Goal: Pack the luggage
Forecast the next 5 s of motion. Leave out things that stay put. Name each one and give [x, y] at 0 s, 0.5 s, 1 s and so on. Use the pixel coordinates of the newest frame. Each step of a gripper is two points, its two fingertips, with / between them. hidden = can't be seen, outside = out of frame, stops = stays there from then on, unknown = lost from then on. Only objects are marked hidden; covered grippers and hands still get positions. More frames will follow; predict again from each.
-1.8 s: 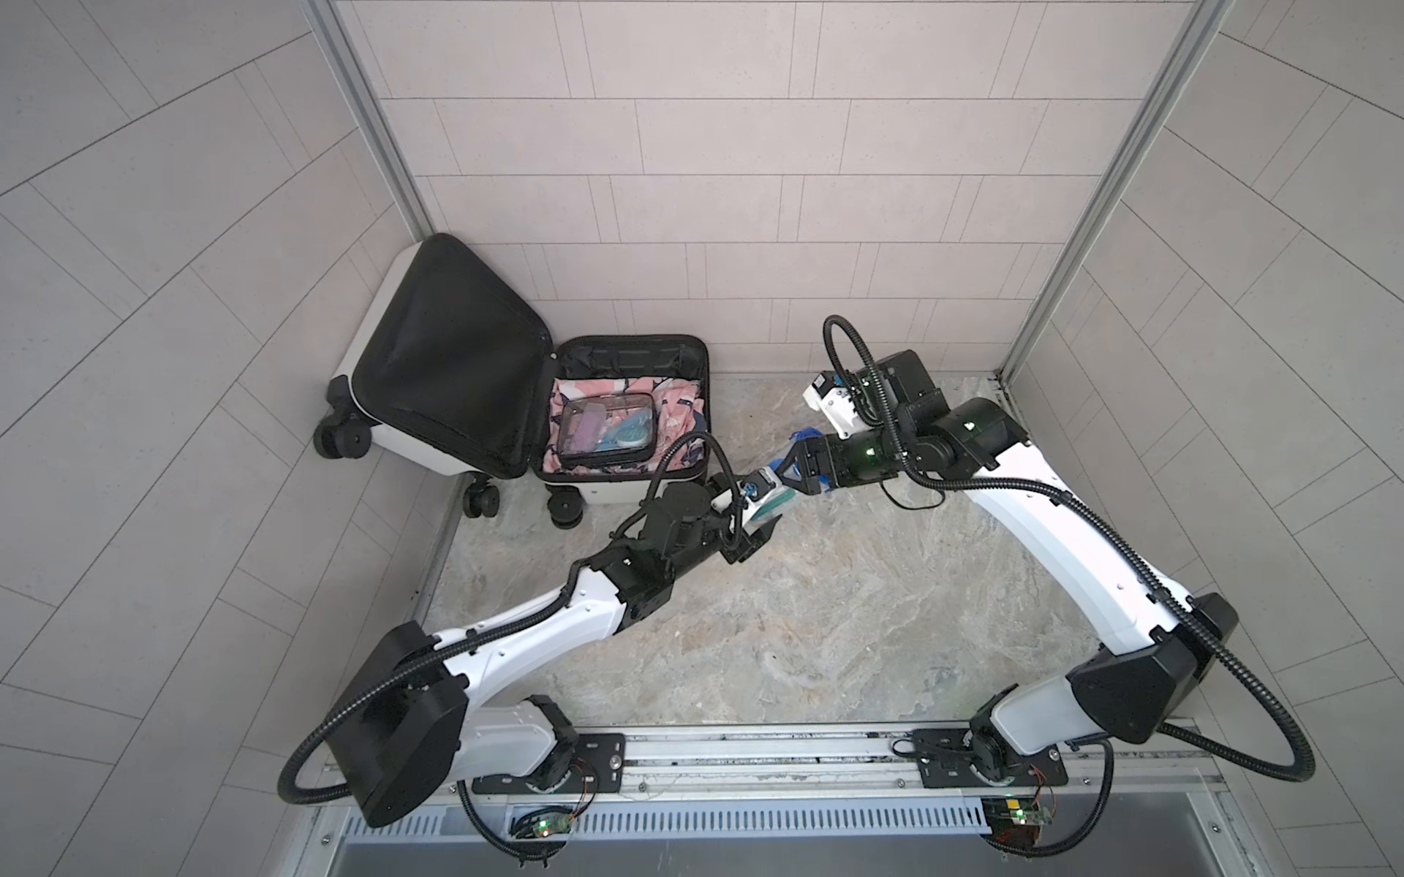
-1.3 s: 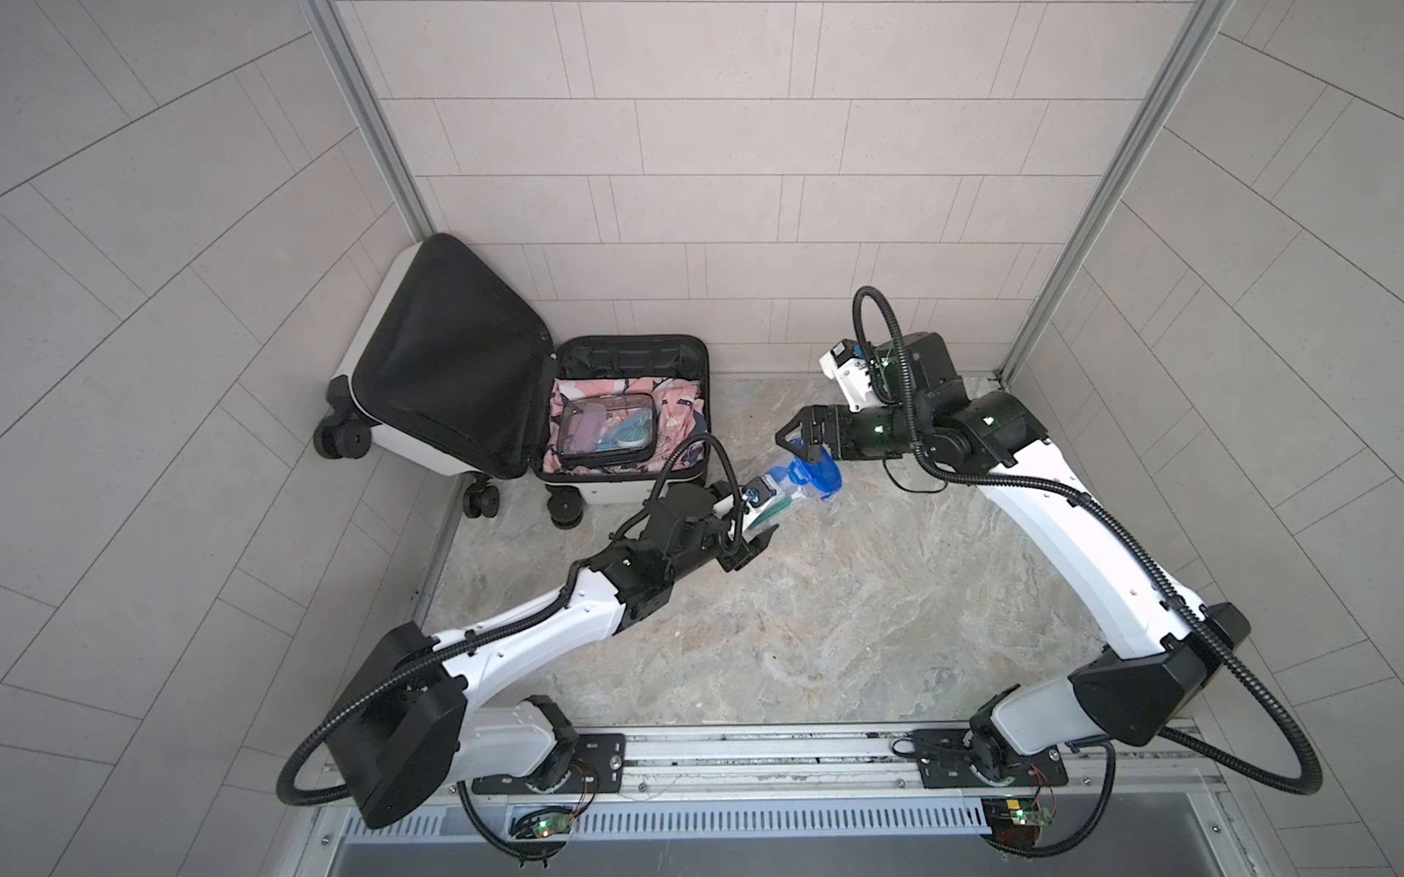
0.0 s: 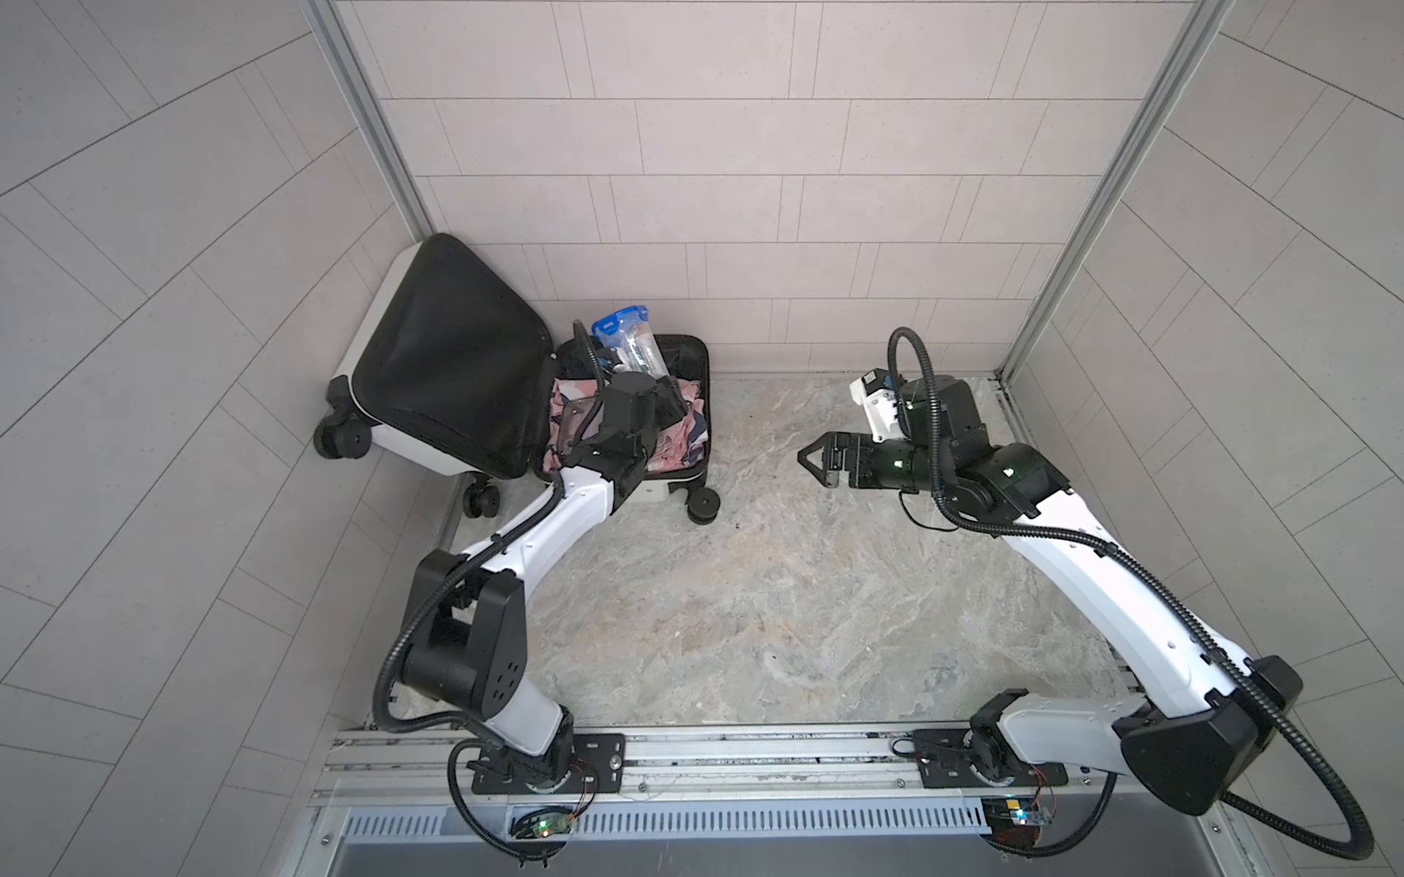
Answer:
clear container with blue lid: [634, 351] [601, 362] stops
left gripper: [625, 373]/[665, 366] [621, 357]/[649, 368] [620, 355]/[644, 371] [618, 352]/[641, 369] [616, 340]/[645, 346] [616, 309]/[648, 311] [601, 336]/[636, 358] [545, 414]/[577, 444] [483, 429]/[507, 463] [438, 404]/[455, 438] [409, 392]/[424, 421]
right gripper: [796, 454]/[823, 482] [746, 467]/[768, 487] [740, 466]/[762, 486] [735, 465]/[757, 485] [734, 464]/[756, 484] [730, 459]/[749, 481] [720, 453]/[734, 480] [698, 443]/[705, 474] [682, 436]/[686, 462] stops

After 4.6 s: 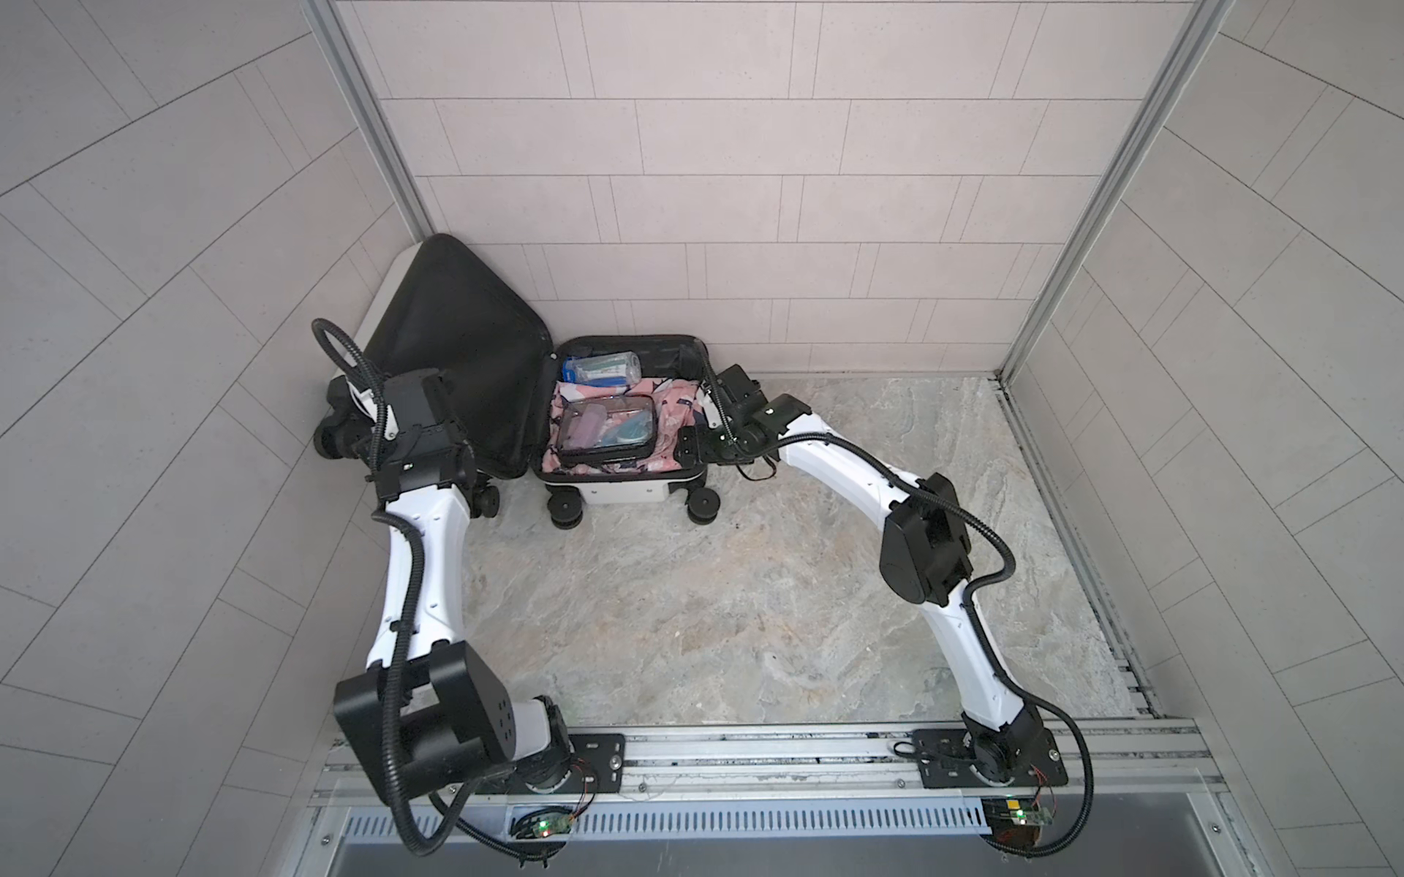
clear container with blue lid: [601, 368] [601, 368] [601, 368] [601, 368] [602, 370] [607, 371] [624, 373] [634, 374] hidden hidden hidden
white wheeled suitcase: [518, 386] [518, 386] [518, 385] [518, 384] [540, 384] [561, 384] [581, 384] [599, 385] [615, 387] [631, 406] [634, 412]
left gripper: [430, 399]/[445, 432] [404, 390]/[419, 419] [400, 390]/[416, 418] [397, 390]/[412, 417] [443, 387]/[459, 412] [487, 385]/[503, 409] [518, 389]/[534, 413] [547, 396]/[562, 418] [643, 414]/[659, 434] [777, 438]/[799, 454] [694, 399]/[713, 392]
right gripper: [678, 436]/[682, 463] [680, 438]/[684, 463] [688, 437]/[692, 460] [695, 436]/[700, 458] [693, 439]/[697, 461] [696, 439]/[701, 460] [731, 431]/[738, 448] [751, 442]/[758, 458] [747, 449]/[752, 469] [733, 454]/[739, 477] [735, 467]/[745, 482]

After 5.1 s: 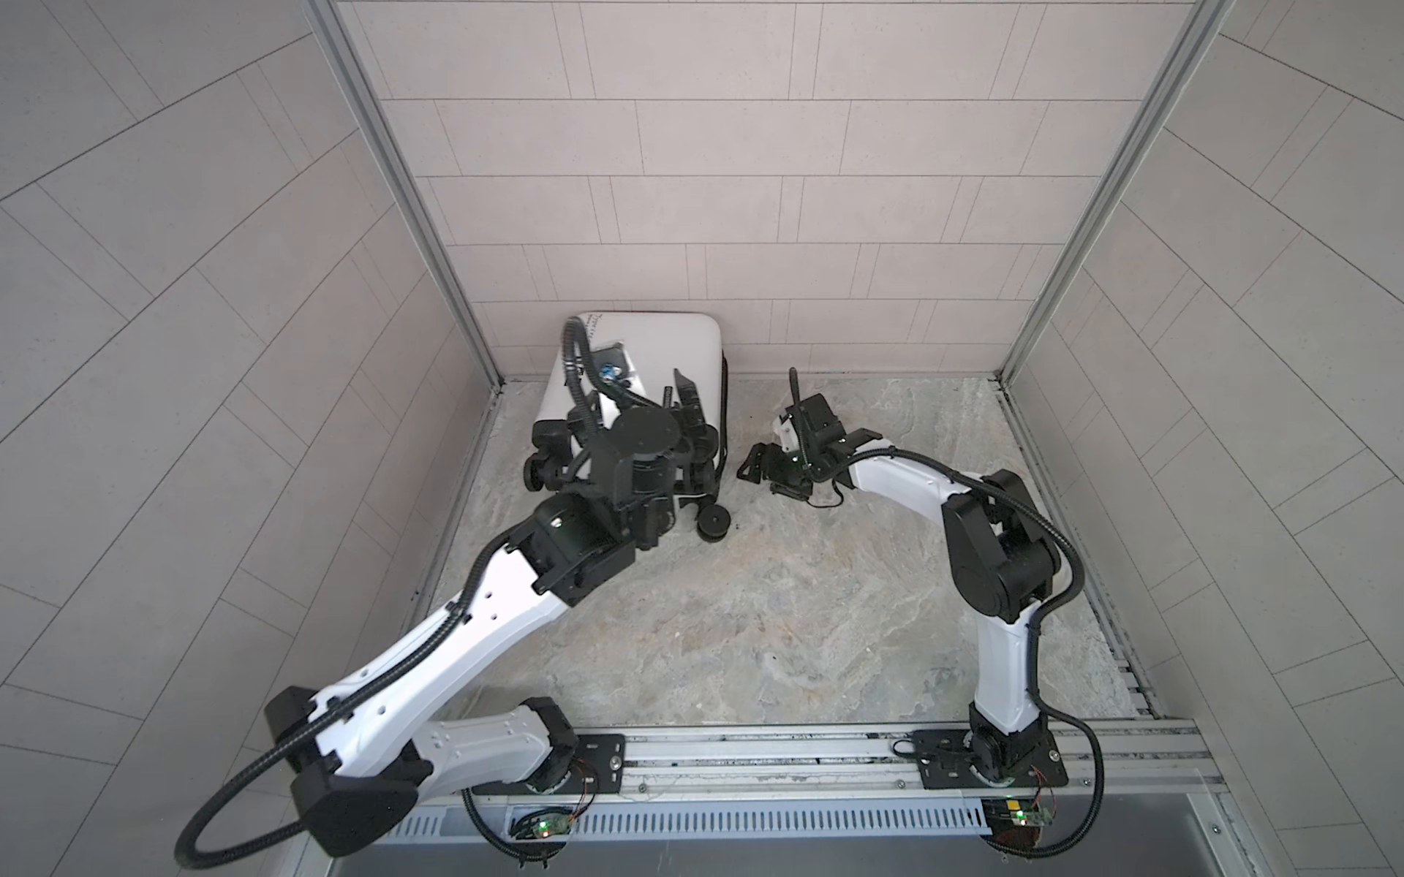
white wheeled suitcase: [634, 412] [634, 412] [634, 412] [634, 412] [636, 412] [638, 412] [669, 427] [731, 454] [769, 469] [781, 473] [794, 477]
left gripper: [667, 388]/[684, 375] [559, 463]/[577, 491] [563, 469]/[577, 496] [567, 475]/[577, 501] [569, 471]/[577, 497] [570, 464]/[577, 490] [608, 483]/[615, 511] [680, 516]/[687, 542] [710, 531]/[716, 557] [701, 531]/[706, 560] [693, 531]/[695, 563]
right gripper: [737, 469]/[748, 482] [722, 467]/[735, 489] [697, 461]/[707, 488] [672, 455]/[679, 487] [676, 454]/[682, 486] [687, 454]/[693, 485] [733, 466]/[739, 496] [802, 500]/[809, 532] [842, 522]/[848, 555] [856, 526]/[861, 559] [870, 530]/[875, 563]

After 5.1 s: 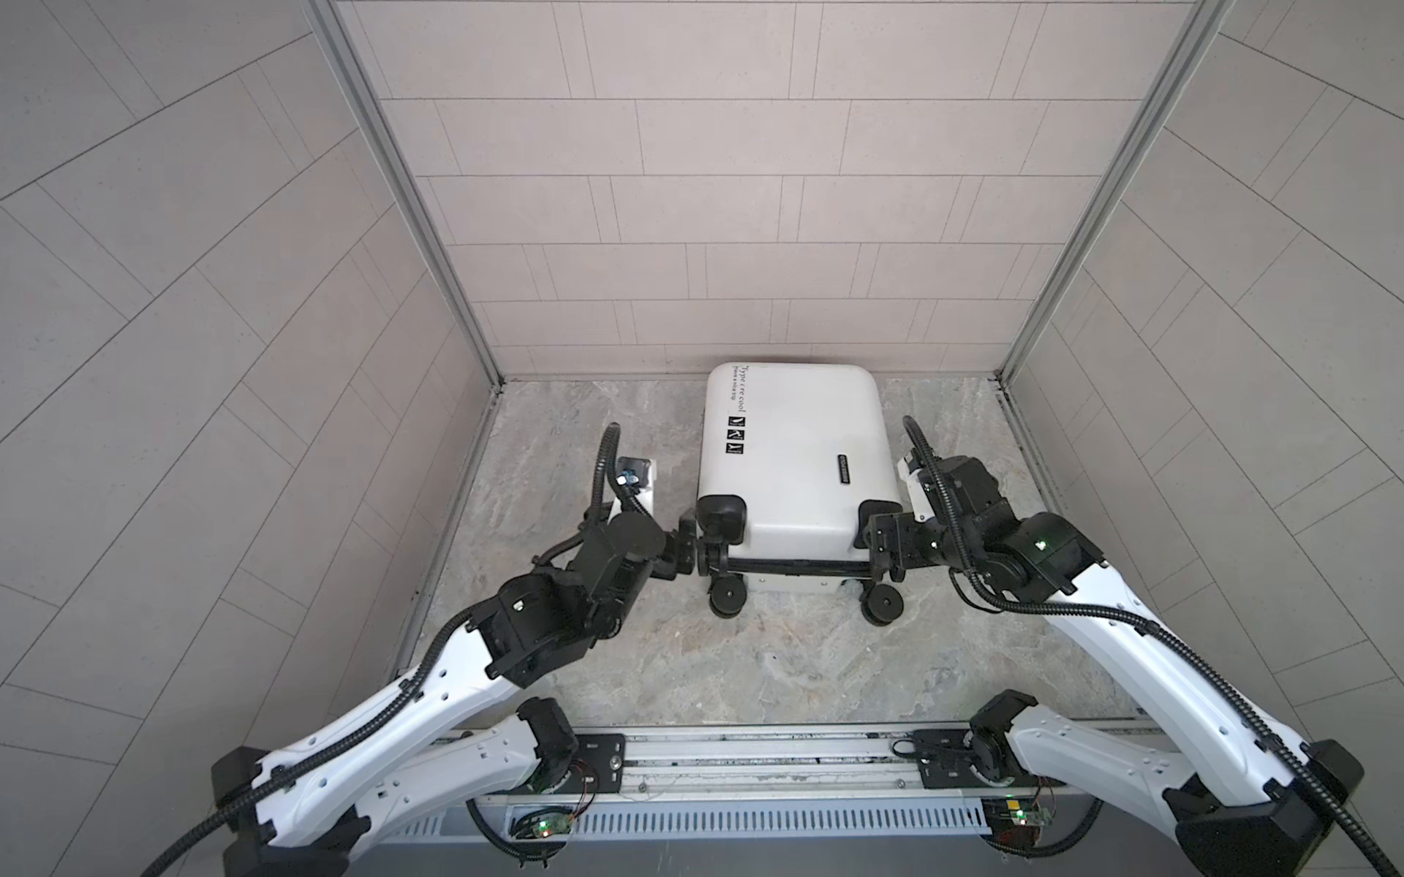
white wheeled suitcase: [796, 478] [796, 478] [797, 477] [799, 473] [801, 467] [803, 460] [803, 460] [803, 460] [803, 460] [815, 453] [820, 452]
left gripper: [691, 531]/[693, 563] [670, 517]/[674, 551] [686, 517]/[691, 547] [696, 525]/[699, 553] [698, 544]/[697, 572] [700, 563]/[695, 590] [722, 567]/[717, 581] [731, 568]/[727, 577] [738, 564]/[735, 573] [769, 560]/[767, 569] [783, 559]/[781, 566]
right gripper: [873, 531]/[877, 563] [848, 545]/[859, 579] [811, 567]/[827, 597] [824, 545]/[833, 572] [826, 538]/[835, 565] [829, 531]/[838, 559] [785, 540]/[796, 568] [777, 542]/[788, 570] [777, 542]/[788, 570] [801, 540]/[812, 568] [823, 531]/[831, 561]

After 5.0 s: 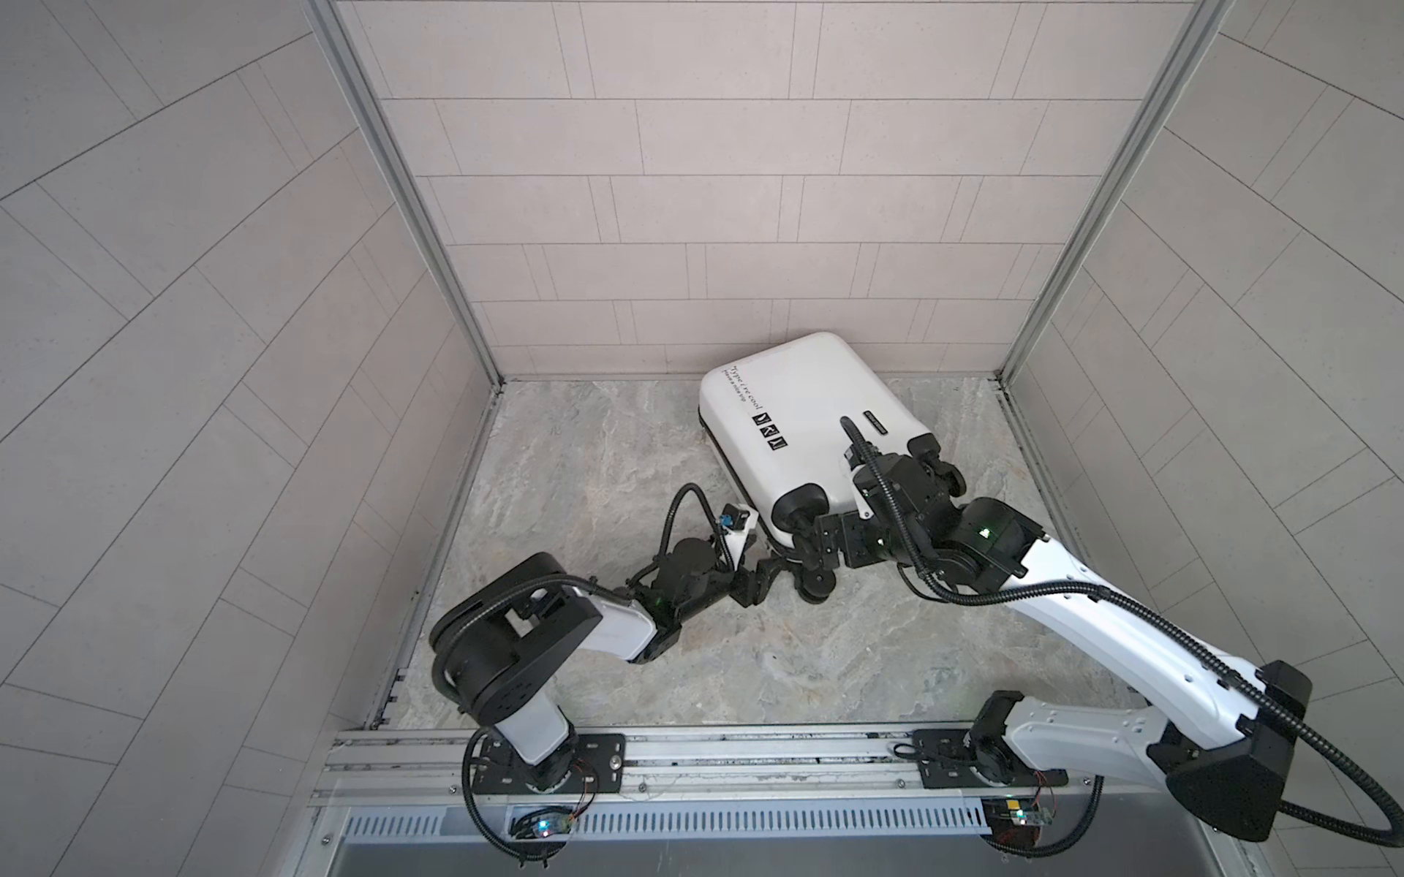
right gripper: [823, 531]/[831, 561] [838, 520]/[845, 553] [845, 524]/[851, 559] [830, 524]/[837, 557] [826, 530]/[833, 562] [816, 537]/[825, 567] [796, 541]/[807, 571] [795, 537]/[806, 567] stops

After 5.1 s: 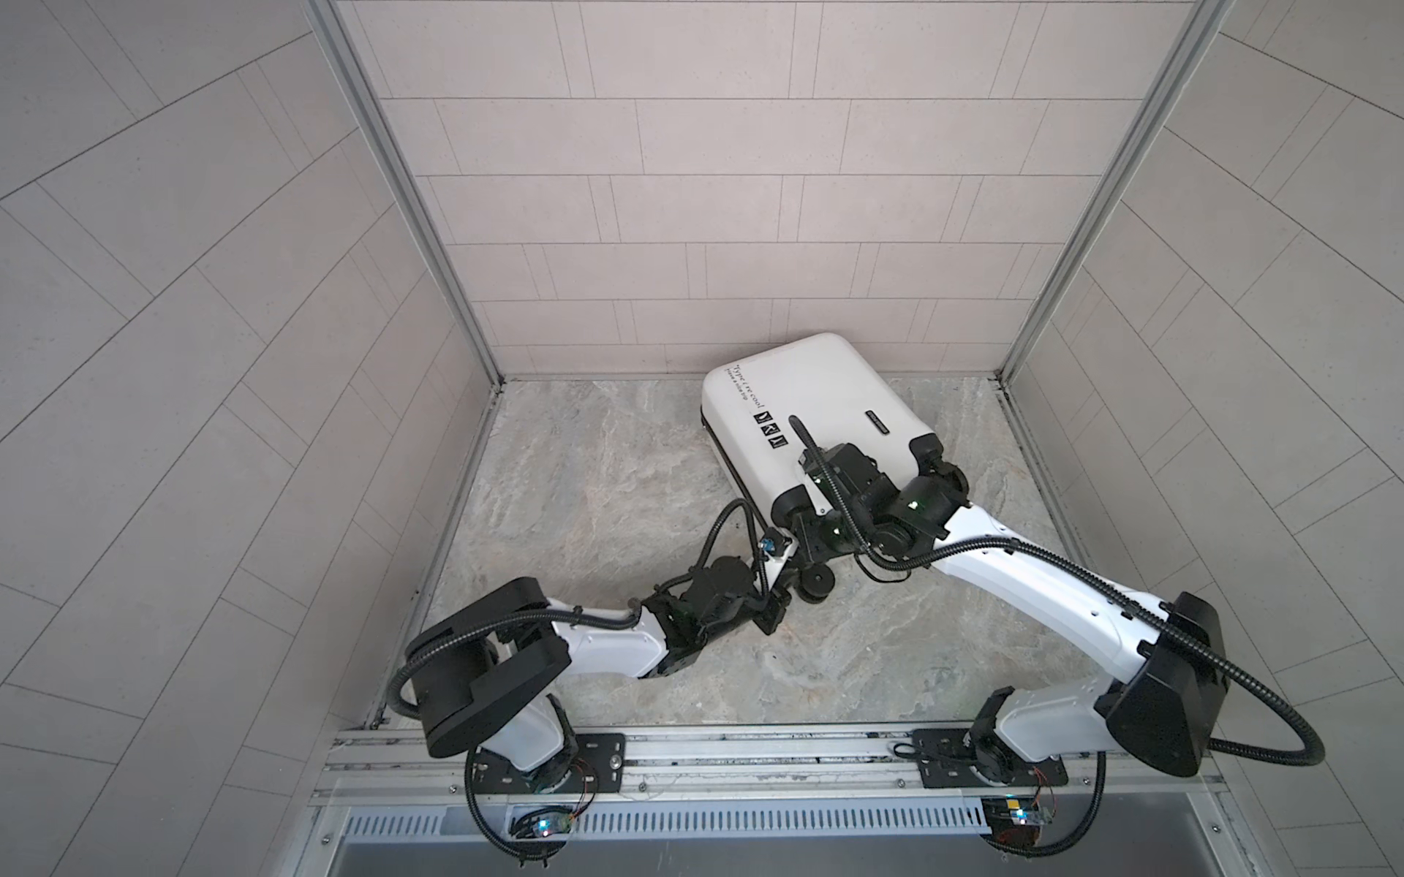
white wheeled suitcase: [823, 452] [824, 452] [825, 452] [825, 452] [825, 452] [806, 454] [774, 460] [757, 463] stops
left gripper: [794, 568]/[792, 577] [798, 566]/[800, 579] [791, 558]/[796, 574] [766, 540]/[769, 563] [735, 515]/[735, 555] [699, 516]/[702, 554] [678, 508]/[683, 545] [661, 490]/[668, 527] [641, 466]/[654, 500] [637, 444]/[650, 475] [655, 424]/[662, 450]
right gripper: [794, 528]/[805, 559] [817, 527]/[826, 559] [864, 511]/[873, 545] [916, 472]/[927, 505] [930, 412]/[941, 441] [879, 435]/[893, 463] [836, 474]/[845, 503] [821, 510]/[827, 540] [833, 534]/[840, 563] [843, 550]/[850, 579] [849, 554]/[858, 586]

